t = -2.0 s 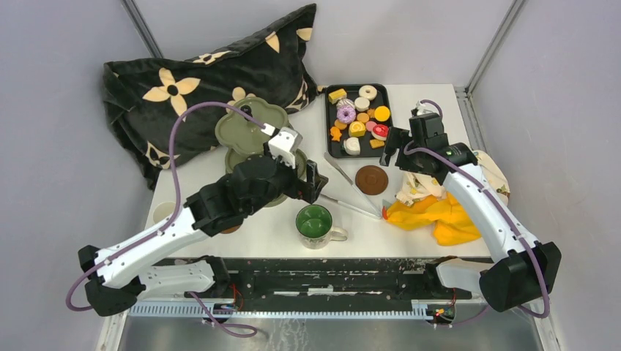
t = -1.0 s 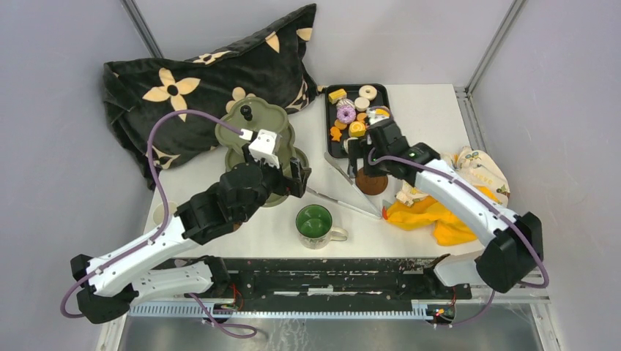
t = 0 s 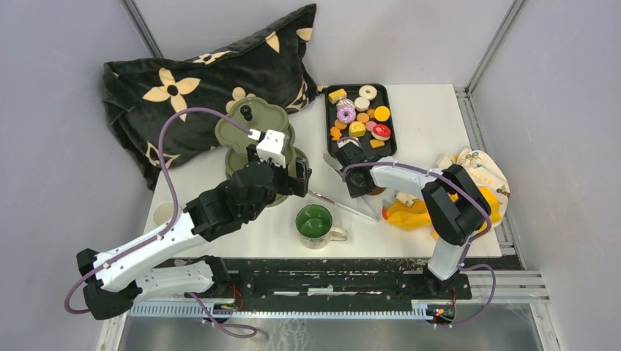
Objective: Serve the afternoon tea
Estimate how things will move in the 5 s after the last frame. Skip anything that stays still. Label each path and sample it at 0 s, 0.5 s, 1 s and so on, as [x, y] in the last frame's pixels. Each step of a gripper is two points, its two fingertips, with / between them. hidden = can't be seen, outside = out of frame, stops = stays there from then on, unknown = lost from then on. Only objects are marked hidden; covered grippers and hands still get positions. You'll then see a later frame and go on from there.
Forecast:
metal tongs: [349, 193] [350, 198] [351, 198] [351, 198] [350, 199] [351, 200] [361, 187] [390, 165] [388, 165] [387, 171] [387, 172]
robot's left gripper: [280, 161]/[310, 169] [282, 160]/[312, 169] [283, 161]/[313, 170] [288, 163]/[317, 172] [289, 162]/[319, 172] [291, 163]/[320, 173] [292, 164]/[321, 175] [294, 148]/[324, 156] [241, 107]/[274, 103] [225, 105]/[254, 99] [239, 108]/[253, 106]
robot's right gripper: [356, 195]/[360, 194] [363, 201]/[363, 201] [352, 201]/[377, 196] [345, 208]/[369, 200] [342, 208]/[364, 200] [352, 207]/[355, 206] [360, 186]/[360, 186] [390, 169]/[392, 168] [387, 169]/[390, 169] [385, 176]/[389, 176] [385, 178]/[389, 178]

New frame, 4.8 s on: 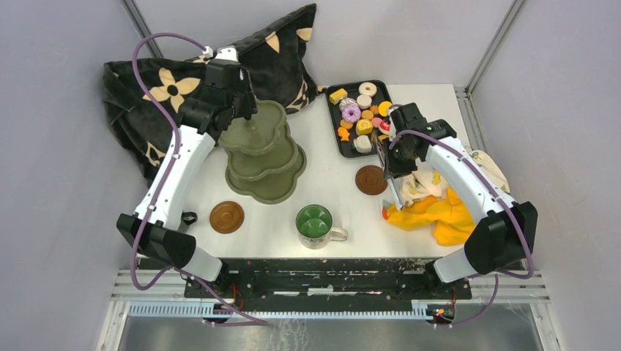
metal tongs: [387, 172] [387, 172] [383, 163] [382, 159] [379, 158] [378, 150] [365, 147] [343, 151] [328, 152] [338, 152] [350, 151]
green tiered stand: [261, 151] [262, 151] [276, 152] [281, 151] stops
robot's left gripper: [237, 106]/[252, 103] [244, 109]/[253, 107] [262, 109]/[271, 109] [267, 106]/[276, 106] [263, 106]/[287, 104] [252, 98]/[280, 95] [222, 100]/[253, 94] [204, 102]/[236, 92] stops
robot's right gripper: [386, 177]/[389, 177] [386, 178]/[391, 178] [381, 168]/[390, 168] [378, 167]/[390, 166] [373, 162]/[386, 161] [379, 157]/[379, 157] [354, 148]/[357, 147] [331, 154]/[336, 153] [322, 156]/[332, 153] [327, 153]/[339, 149] [361, 161]/[367, 159]

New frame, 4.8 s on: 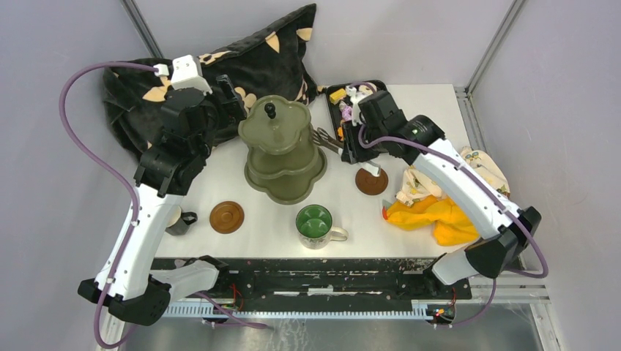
metal tongs: [345, 151] [360, 151] [374, 151] [370, 142] [369, 138] [374, 140] [363, 156] [340, 173] [337, 170] [357, 162] [393, 151]
yellow roll cake: hidden hidden [364, 127] [364, 124] [363, 122] [360, 116] [335, 129] [302, 153] stops
purple-iced donut: [350, 113] [350, 113] [350, 113] [349, 112] [347, 112] [349, 112] [357, 114] [364, 117] hidden hidden [364, 117]
robot's left gripper: [207, 104]/[239, 95] [207, 103]/[239, 95] [214, 104]/[245, 95] [217, 105]/[248, 97] [217, 109]/[247, 101] [214, 113]/[245, 105] [213, 116]/[243, 108] [218, 116]/[248, 109] stops
robot's right gripper: [344, 157]/[351, 154] [381, 156]/[387, 156] [373, 157]/[382, 157] [367, 150]/[378, 150] [370, 145]/[372, 145] [373, 146]/[377, 147] [358, 166]/[363, 164] [339, 180]/[344, 177] [331, 177]/[342, 170] [346, 169]/[356, 163] [396, 154]/[404, 154]

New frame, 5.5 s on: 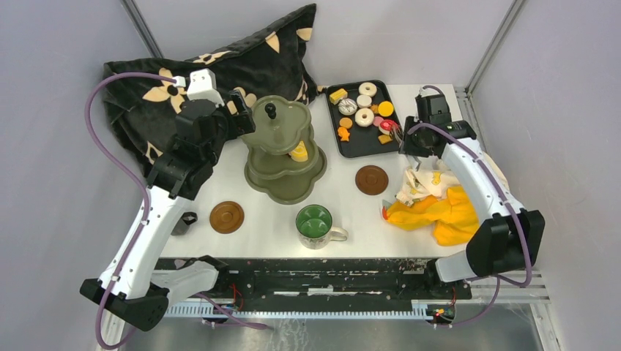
metal tongs: [404, 146] [398, 144] [385, 167] [381, 172] [382, 169] [403, 140] [424, 112] [428, 119] [430, 128] stops
robot's left gripper: [219, 116]/[249, 110] [219, 117]/[249, 110] [221, 117]/[251, 111] [222, 118]/[252, 113] [223, 119]/[253, 114] [223, 119]/[253, 114] [224, 120]/[254, 114] [227, 120]/[257, 114] stops
robot's right gripper: [400, 151]/[408, 152] [395, 146]/[408, 147] [392, 142]/[406, 143] [389, 151]/[400, 152] [386, 167]/[392, 168] [390, 167]/[390, 167] [432, 111]/[432, 111] [434, 129]/[434, 129] [429, 120]/[441, 124] [420, 127]/[442, 134] [422, 131]/[440, 136]

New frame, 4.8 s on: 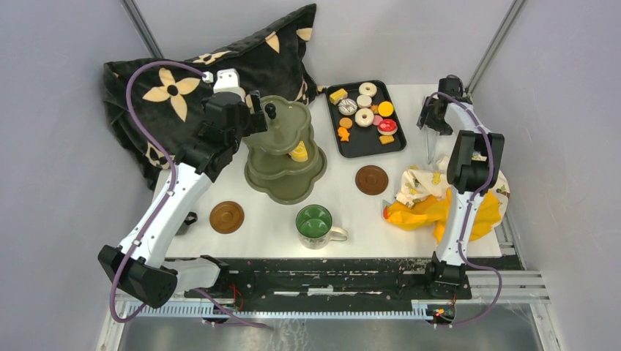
metal tongs: [431, 131] [430, 130] [430, 129] [424, 113] [398, 145] [400, 148] [399, 149] [399, 151] [401, 149] [401, 147] [398, 143]
robot's right gripper: [423, 128]/[442, 133] [422, 132]/[438, 135] [427, 131]/[430, 132] [421, 107]/[425, 108] [396, 148]/[400, 148] [395, 149]/[402, 149] [393, 149]/[403, 150] [392, 151]/[403, 152] [393, 151]/[404, 152] [396, 147]/[407, 152] [391, 143]/[401, 149]

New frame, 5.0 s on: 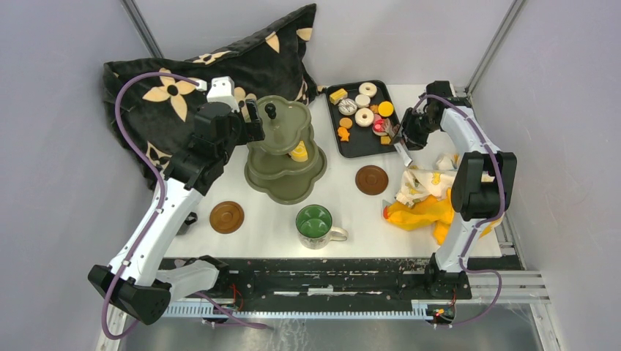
metal tongs: [398, 143] [397, 141] [398, 143] [401, 138] [403, 126] [373, 128] [343, 130] [336, 134] [337, 138] [337, 138] [339, 131]
red donut: [381, 127] [377, 125] [376, 125] [375, 117] [373, 98] [338, 101] [302, 104] [292, 108] [291, 112] stops
robot's left gripper: [231, 123]/[260, 120] [232, 124]/[262, 121] [232, 124]/[262, 121] [228, 123]/[258, 119] [225, 123]/[255, 119] [213, 121]/[244, 116] [212, 123]/[243, 117] [212, 123]/[243, 117] [210, 123]/[241, 118] [211, 125]/[242, 119] [213, 128]/[243, 122]
robot's right gripper: [391, 143]/[401, 149] [390, 141]/[397, 145] [391, 144]/[397, 148] [395, 144]/[400, 147] [394, 128]/[401, 131] [343, 114]/[349, 114] [328, 131]/[334, 131] [329, 141]/[335, 141] [328, 143]/[334, 143] [327, 141]/[335, 141] [332, 131]/[341, 131]

